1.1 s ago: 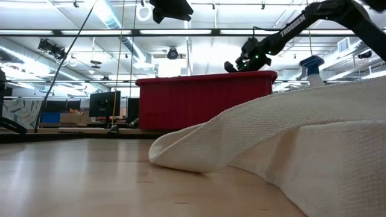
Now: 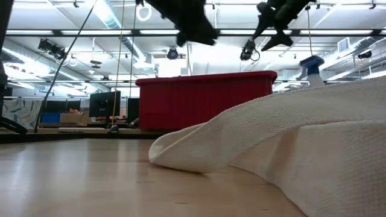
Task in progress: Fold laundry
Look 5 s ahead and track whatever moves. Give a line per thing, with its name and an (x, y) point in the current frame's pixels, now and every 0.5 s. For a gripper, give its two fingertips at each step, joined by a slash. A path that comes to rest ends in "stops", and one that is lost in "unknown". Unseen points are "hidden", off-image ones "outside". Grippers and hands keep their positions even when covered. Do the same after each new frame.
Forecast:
dark gray cloth: hidden hidden hidden hidden hidden hidden (224, 80) (210, 61) hidden hidden hidden
robot's left gripper: (214, 43)/(216, 37) (250, 100)/(255, 95) (227, 153)/(234, 152) (231, 155)/(238, 152) (240, 153)/(247, 149) (244, 139)/(251, 135) (213, 32)/(216, 25) (191, 18)/(194, 11) (172, 15)/(174, 8) (167, 20)/(169, 15) (166, 17)/(168, 11)
robot's right gripper: (250, 39)/(259, 51) (278, 64)/(290, 80) (297, 107)/(315, 122) (293, 129)/(313, 147) (278, 128)/(299, 147) (264, 133)/(269, 138) (224, 58)/(225, 60) (218, 35)/(218, 36) (226, 68)/(226, 69) (233, 85)/(235, 86) (235, 70)/(245, 75)

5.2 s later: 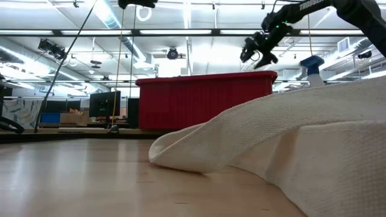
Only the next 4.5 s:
robot's left gripper: (157, 7)/(160, 2) (143, 31)/(146, 24) (121, 33)/(124, 26) (118, 35)/(122, 29) (110, 33)/(111, 27) (110, 37)/(110, 31) (116, 60)/(115, 51) stops
robot's right gripper: (241, 61)/(252, 68) (260, 34)/(269, 45) (255, 34)/(264, 46) (225, 26)/(232, 41) (238, 29)/(243, 48) (264, 50)/(268, 72) (276, 62)/(279, 85) stops

